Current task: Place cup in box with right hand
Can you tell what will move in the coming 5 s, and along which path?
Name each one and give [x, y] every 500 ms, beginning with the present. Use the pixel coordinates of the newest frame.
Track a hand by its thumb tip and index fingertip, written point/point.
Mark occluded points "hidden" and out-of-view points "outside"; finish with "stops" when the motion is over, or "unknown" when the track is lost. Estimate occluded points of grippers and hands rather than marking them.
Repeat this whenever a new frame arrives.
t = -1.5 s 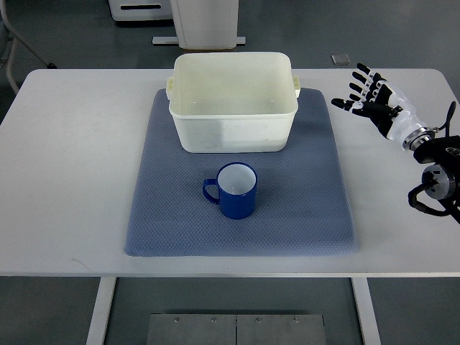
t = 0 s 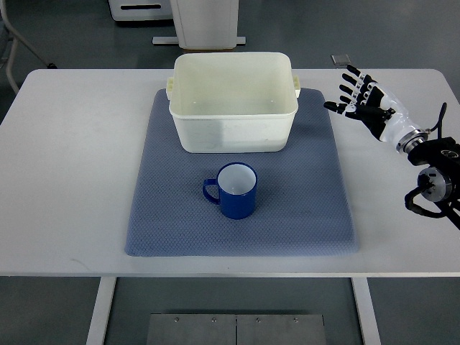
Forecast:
blue mug with white interior: [234, 190] [234, 190] [234, 190] [234, 190] [234, 190] [234, 190] [234, 190] [234, 190] [234, 191] [238, 174] [247, 128]
black and white robot hand: [324, 105]/[347, 67] [327, 91]/[349, 52] [309, 79]/[326, 27] [267, 110]/[269, 39] [243, 158]/[232, 83] [236, 185]/[221, 113] [232, 198]/[219, 131] [227, 207]/[217, 144] [221, 208]/[213, 155] [225, 187]/[217, 150] [232, 141]/[225, 101]

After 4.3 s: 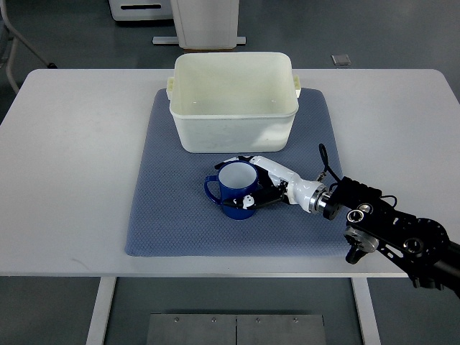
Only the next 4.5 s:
blue mug with white interior: [235, 190] [244, 144] [252, 98] [256, 64] [256, 53] [255, 64] [256, 68] [255, 88] [255, 107] [254, 119]
black and white robot hand: [222, 203]/[215, 167] [230, 157]/[222, 118] [237, 112]/[229, 70] [238, 74]/[237, 35] [236, 59]/[243, 26] [234, 69]/[242, 38] [235, 75]/[243, 43] [261, 68]/[278, 32] [287, 62]/[312, 22] [321, 59]/[354, 21]

